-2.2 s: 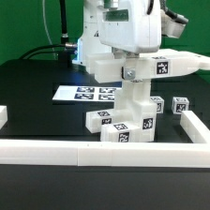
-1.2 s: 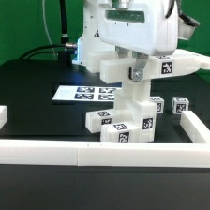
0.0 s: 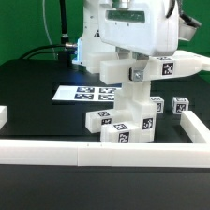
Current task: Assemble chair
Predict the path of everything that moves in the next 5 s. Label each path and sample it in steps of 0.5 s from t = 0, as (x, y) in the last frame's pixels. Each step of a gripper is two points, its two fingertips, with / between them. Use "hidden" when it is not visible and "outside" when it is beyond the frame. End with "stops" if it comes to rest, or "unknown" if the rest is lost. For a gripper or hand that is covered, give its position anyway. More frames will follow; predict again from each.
white chair backrest: (149, 66) (151, 67) (152, 74) (151, 77) (151, 77) (150, 68) (148, 58) (147, 58) (146, 61) (146, 64) (145, 64)
gripper: (127, 75)/(135, 79) (129, 76)/(138, 80) (132, 80)/(140, 83) (130, 85)/(139, 88) (130, 87)/(139, 90) (128, 79)/(137, 81) (125, 65)/(134, 66) (118, 67)/(126, 68) (124, 74)/(131, 76) (123, 75)/(130, 78) (122, 76)/(129, 78)

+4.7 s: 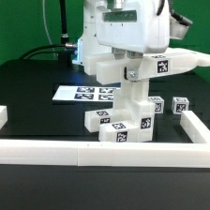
white chair backrest: (146, 64) (146, 67) (149, 73) (148, 74) (150, 78) (160, 93) (165, 93) stops
white chair seat with legs: (124, 113) (123, 113) (121, 112) (119, 112) (118, 111) (126, 110) (136, 109) stops
gripper: (123, 75)/(130, 78) (120, 75)/(131, 79) (117, 74)/(134, 80) (105, 76)/(121, 82) (95, 90)/(110, 98) (92, 91)/(106, 100) (88, 68)/(103, 73) (88, 70)/(103, 76) (110, 57)/(124, 61) (122, 55)/(136, 60) (140, 55)/(150, 60)

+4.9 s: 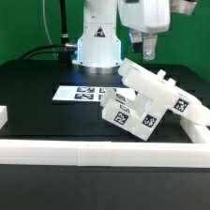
white chair backrest: (165, 93) (165, 93) (161, 91) (150, 88) (147, 87) stops
white chair seat with legs: (136, 109) (136, 109) (132, 110) (121, 111) (117, 111) stops
gripper: (139, 53)/(148, 58) (138, 60)/(148, 66) (131, 64)/(140, 71) (109, 74)/(117, 81) (101, 75)/(110, 81) (97, 77)/(108, 81) (120, 51)/(139, 50) (127, 51)/(155, 51) (134, 50)/(173, 51) (153, 44)/(191, 43) (167, 45)/(204, 43)

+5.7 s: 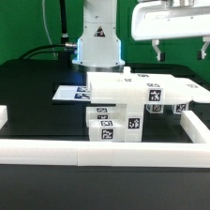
gripper: (166, 61)/(197, 59) (163, 63)/(195, 62) (158, 67)/(190, 66) (165, 78)/(196, 78) (170, 81)/(201, 81) (173, 91)/(203, 91) (173, 91)/(203, 92) (169, 95)/(199, 96) (173, 95)/(203, 96) (173, 95)/(203, 96) (172, 99)/(202, 100)

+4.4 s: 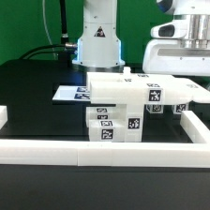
white cube nut: (180, 106) (180, 106) (180, 106) (182, 106) (184, 106) (183, 106) hidden hidden (161, 56) (148, 51) (138, 54)
gripper: (173, 95)/(203, 96) (172, 98)/(202, 99) (173, 100)/(202, 102) (173, 103)/(201, 105) (178, 104)/(190, 104) (178, 102)/(191, 103) (178, 80)/(191, 80) (172, 55)/(186, 54) (160, 56)/(173, 55) (142, 49)/(157, 48) (127, 50)/(142, 50)

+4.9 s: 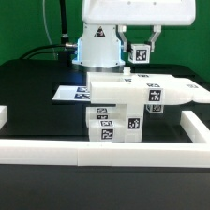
white cube nut: (139, 54) (134, 54) (132, 55) (137, 56) (140, 59) (139, 63) (137, 66) (136, 68) (136, 70) (134, 71) (132, 72)
gripper: (131, 52)/(146, 52) (123, 52)/(138, 52) (121, 52)/(137, 52) (126, 54)/(142, 54) (132, 57)/(149, 57) (128, 61)/(144, 61) (126, 63)/(143, 63) (126, 65)/(143, 66) (127, 68)/(143, 68) (124, 68)/(140, 69) (118, 68)/(144, 69)

